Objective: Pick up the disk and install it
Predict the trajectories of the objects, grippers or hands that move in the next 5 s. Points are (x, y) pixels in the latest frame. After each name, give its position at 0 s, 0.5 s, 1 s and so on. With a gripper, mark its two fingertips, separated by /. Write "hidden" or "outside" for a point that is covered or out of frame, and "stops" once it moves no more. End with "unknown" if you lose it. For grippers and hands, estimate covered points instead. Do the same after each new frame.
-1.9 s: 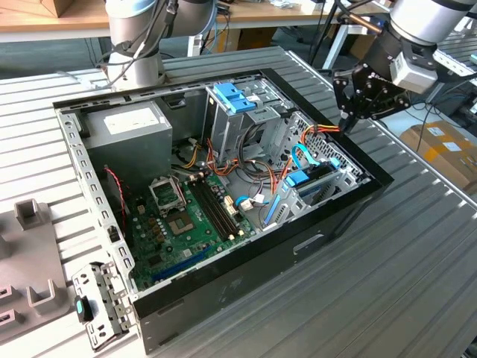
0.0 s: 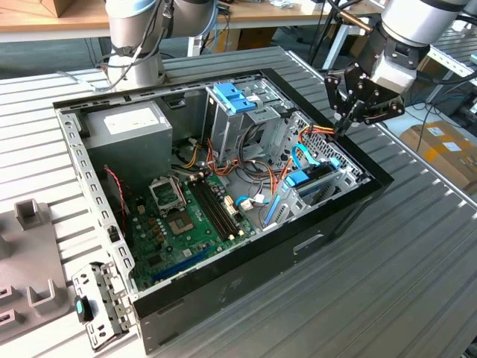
black SATA power connector with colored wires: (337, 134) (337, 135) (337, 135) (336, 136) (335, 136) (335, 137) (333, 138) (330, 139) (327, 140) stops
gripper: (339, 128)/(342, 130) (339, 129)/(343, 130) (340, 129)/(343, 131) (340, 129)/(343, 131) (338, 130)/(341, 132) (339, 131)/(342, 133) (338, 132)/(341, 134) (335, 133)/(338, 135) (332, 134)/(335, 137) stops

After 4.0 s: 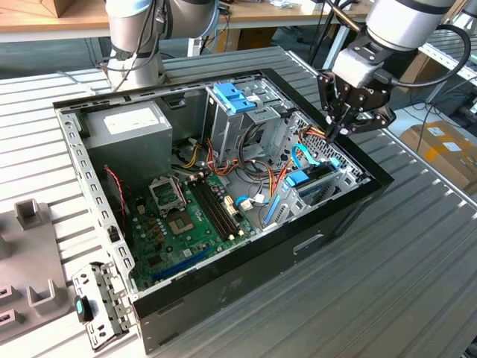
black SATA power connector with colored wires: (327, 140) (326, 141) (325, 142) (324, 144) (322, 145) (323, 147) (323, 149) (324, 150) (325, 152) stops
gripper: (332, 134)/(335, 137) (331, 135)/(334, 138) (329, 137)/(332, 139) (328, 138)/(331, 140) (328, 139)/(330, 141) (327, 140)/(330, 143) (329, 141)/(331, 144) (330, 143)/(333, 146) (330, 146)/(333, 149) stops

